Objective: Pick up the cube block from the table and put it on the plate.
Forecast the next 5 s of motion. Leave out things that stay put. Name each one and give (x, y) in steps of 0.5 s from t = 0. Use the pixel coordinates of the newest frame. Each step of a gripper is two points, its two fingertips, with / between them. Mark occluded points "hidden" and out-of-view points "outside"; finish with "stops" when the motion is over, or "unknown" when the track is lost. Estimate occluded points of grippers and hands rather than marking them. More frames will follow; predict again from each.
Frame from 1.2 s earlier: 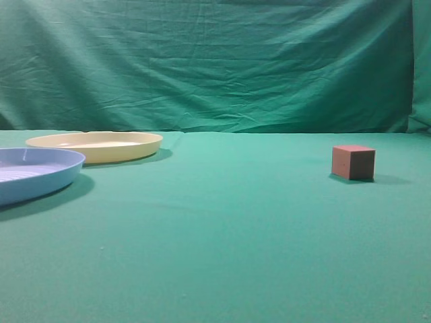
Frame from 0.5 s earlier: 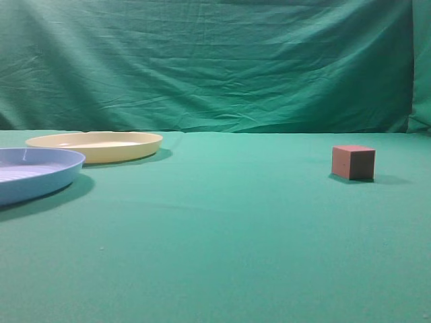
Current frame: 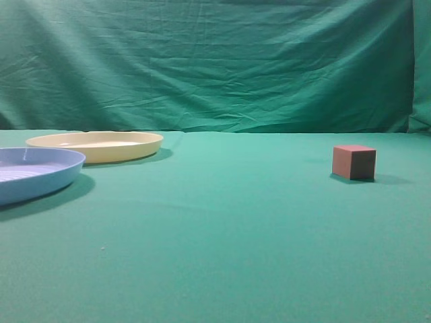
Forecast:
reddish-brown cube block: (353, 162) (353, 162) (353, 162) (353, 162) (325, 134) (282, 90) (226, 78) (152, 113) (90, 143) stops
black robot gripper: outside outside outside (333, 85)/(395, 89) (307, 79)/(358, 81) (266, 69)/(300, 68) (209, 70)/(239, 66) (130, 86)/(173, 79) (64, 100)/(117, 91) outside outside

